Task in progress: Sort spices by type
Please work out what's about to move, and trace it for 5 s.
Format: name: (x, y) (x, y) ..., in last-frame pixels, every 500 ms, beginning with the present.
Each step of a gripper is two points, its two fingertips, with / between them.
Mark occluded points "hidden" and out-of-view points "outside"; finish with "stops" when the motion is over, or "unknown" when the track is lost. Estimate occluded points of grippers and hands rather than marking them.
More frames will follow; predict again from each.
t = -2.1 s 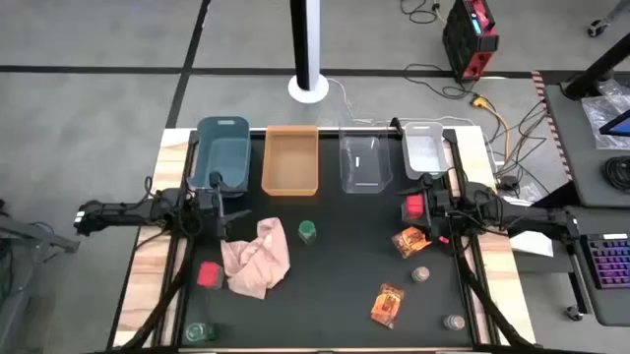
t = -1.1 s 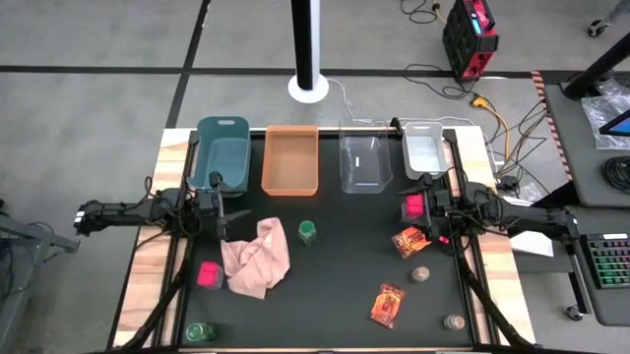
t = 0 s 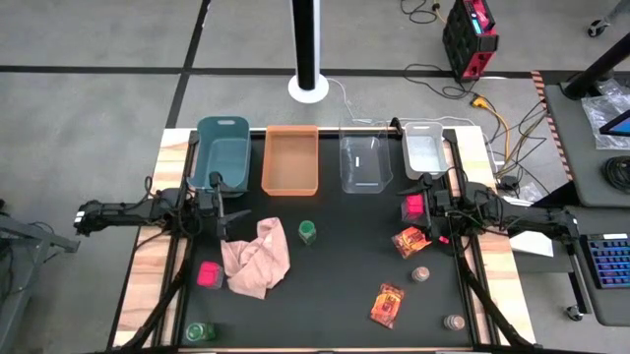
left gripper: (246, 190)/(250, 210) (246, 190)/(250, 209) (245, 184)/(247, 203) (245, 180)/(246, 197) (249, 181)/(252, 197) (251, 181)/(254, 202) stops
right gripper: (397, 193)/(401, 219) (397, 193)/(401, 219) (399, 190)/(403, 217) (395, 187)/(400, 214) (372, 188)/(384, 212) (380, 202)/(397, 220) (365, 208)/(387, 222) (349, 209)/(370, 224) (354, 211)/(371, 228) (380, 207)/(395, 224) (395, 198)/(408, 216)

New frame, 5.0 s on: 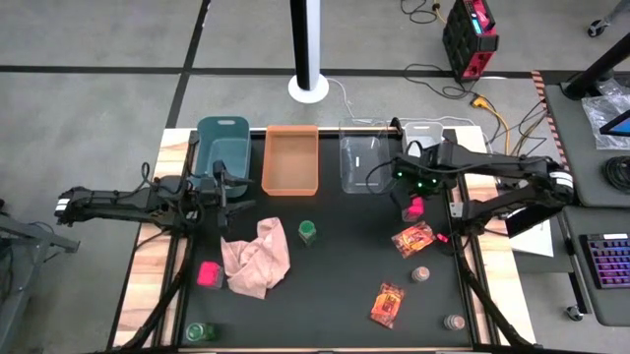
red-lidded spice jar: (412, 207) (412, 207) (412, 208) (411, 208) (395, 181) (406, 162) (416, 148) (425, 135) (420, 141) (417, 147) (417, 146)
clear plastic bin: (365, 157) (365, 157) (365, 157) (365, 157) (360, 155) (338, 160) stops
right gripper: (395, 198)/(408, 216) (398, 199)/(412, 220) (402, 201)/(412, 220) (404, 202)/(412, 219) (388, 176)/(396, 194) (398, 157)/(408, 173) (408, 145)/(422, 156) (415, 134)/(434, 139) (411, 140)/(429, 145) (408, 146)/(428, 150) (407, 136)/(432, 141)

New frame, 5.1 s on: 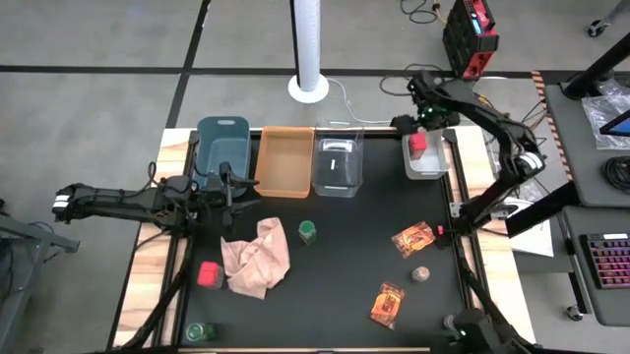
clear plastic bin: (338, 160) (338, 160) (338, 160) (339, 163) (344, 168) (353, 165) (363, 161) stops
right gripper: (407, 134)/(433, 140) (377, 148)/(397, 155) (348, 163)/(360, 171) (345, 164)/(358, 170) (348, 166)/(356, 169) (353, 165)/(361, 167) (357, 163)/(365, 164) (365, 150)/(373, 152) (367, 188)/(373, 190) (357, 216)/(363, 217) (349, 213)/(355, 214)

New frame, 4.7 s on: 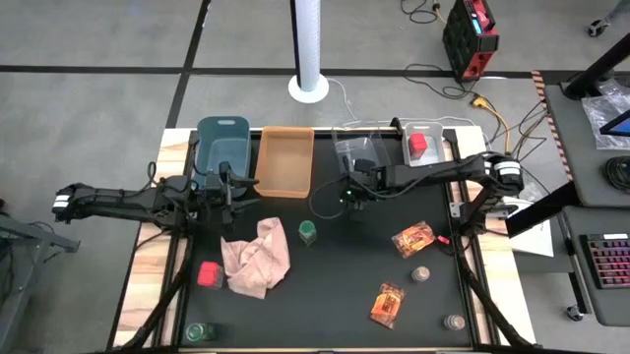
left gripper: (260, 182)/(261, 200) (260, 181)/(261, 199) (260, 181)/(261, 199) (257, 175)/(258, 194) (255, 174)/(256, 193) (256, 175)/(258, 194) (256, 175)/(258, 195) (252, 172)/(254, 193) (248, 168)/(248, 190) (246, 164)/(246, 187) (253, 174)/(253, 192)
right gripper: (351, 214)/(357, 215) (347, 212)/(353, 213) (342, 209)/(348, 210) (314, 197)/(321, 199) (302, 193)/(310, 194) (305, 193)/(311, 194) (308, 194)/(314, 195) (304, 206)/(310, 206) (298, 220)/(305, 220) (295, 222)/(302, 222) (309, 213)/(316, 214)

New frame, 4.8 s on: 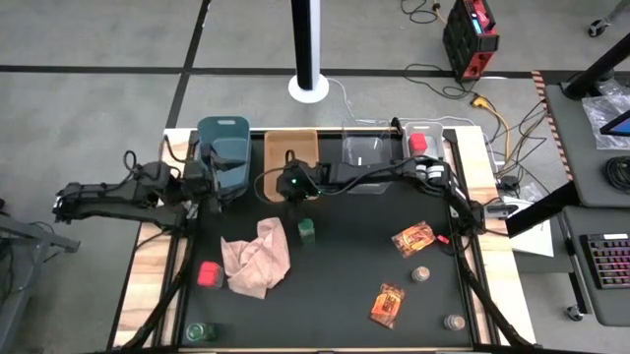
left gripper: (246, 162)/(246, 186) (264, 192)/(263, 201) (273, 204)/(270, 208) (275, 205)/(272, 210) (277, 206)/(273, 211) (279, 206)/(276, 210) (282, 206)/(279, 209) (284, 206)/(282, 209) stops
right gripper: (294, 218)/(301, 218) (330, 205)/(338, 206) (346, 201)/(354, 202) (348, 202)/(356, 204) (350, 204)/(358, 206) (350, 207)/(363, 212) (350, 210)/(367, 218) (356, 218)/(375, 228) (370, 232)/(386, 244) (384, 242)/(397, 256) (394, 240)/(406, 253)

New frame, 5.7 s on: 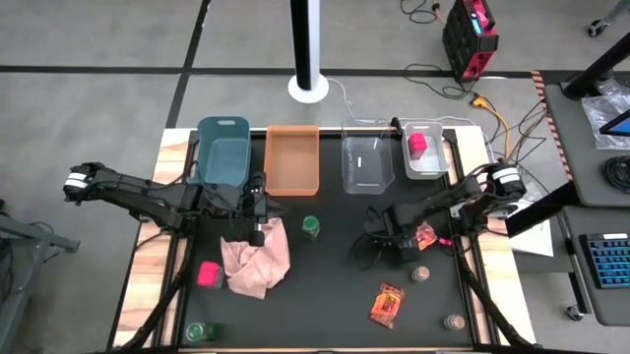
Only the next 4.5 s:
orange spice packet: (416, 239) (414, 237) (398, 234) (370, 233) (343, 231) (332, 221) (325, 209) (319, 199) (282, 176) (244, 145)
left gripper: (289, 207)/(288, 210) (289, 207)/(288, 210) (292, 207)/(291, 210) (295, 201)/(291, 206) (297, 194)/(291, 202) (302, 194)/(300, 204) (309, 195)/(312, 207) (315, 197)/(319, 206) (279, 177)/(283, 180) (242, 148)/(246, 150)
right gripper: (408, 236)/(417, 250) (411, 238)/(414, 244) (394, 233)/(397, 238) (370, 230)/(371, 235) (345, 228)/(346, 232) (336, 219)/(335, 223) (330, 209)/(328, 213) (325, 201)/(323, 206) (340, 194)/(333, 206) (342, 192)/(335, 207)

